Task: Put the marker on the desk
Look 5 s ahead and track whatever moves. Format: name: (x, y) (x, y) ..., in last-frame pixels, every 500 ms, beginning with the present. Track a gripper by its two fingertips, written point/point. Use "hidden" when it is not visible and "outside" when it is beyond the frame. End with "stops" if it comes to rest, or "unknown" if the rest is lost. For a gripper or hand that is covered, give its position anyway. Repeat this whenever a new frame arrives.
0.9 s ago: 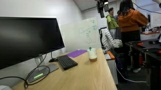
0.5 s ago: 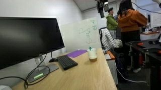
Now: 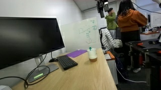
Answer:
gripper: (102, 18)/(106, 12) (100, 22)/(108, 18) (96, 31)/(106, 28) (91, 35)/(101, 33) (90, 35)/(100, 33) (89, 40)/(99, 39) (88, 45)/(93, 45) (88, 47)/(92, 47) (90, 49)/(93, 49) (89, 52)/(92, 51) (89, 51)/(91, 51)

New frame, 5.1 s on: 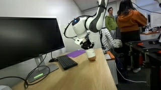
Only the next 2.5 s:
green and white marker: (91, 53) (90, 51) (89, 45) (91, 41) (93, 47) (94, 59)
gripper: (89, 51)/(91, 51) (89, 51)/(90, 50) (88, 43)/(89, 43) (90, 38)/(91, 38) (92, 46)/(94, 45) (93, 59)/(95, 59)

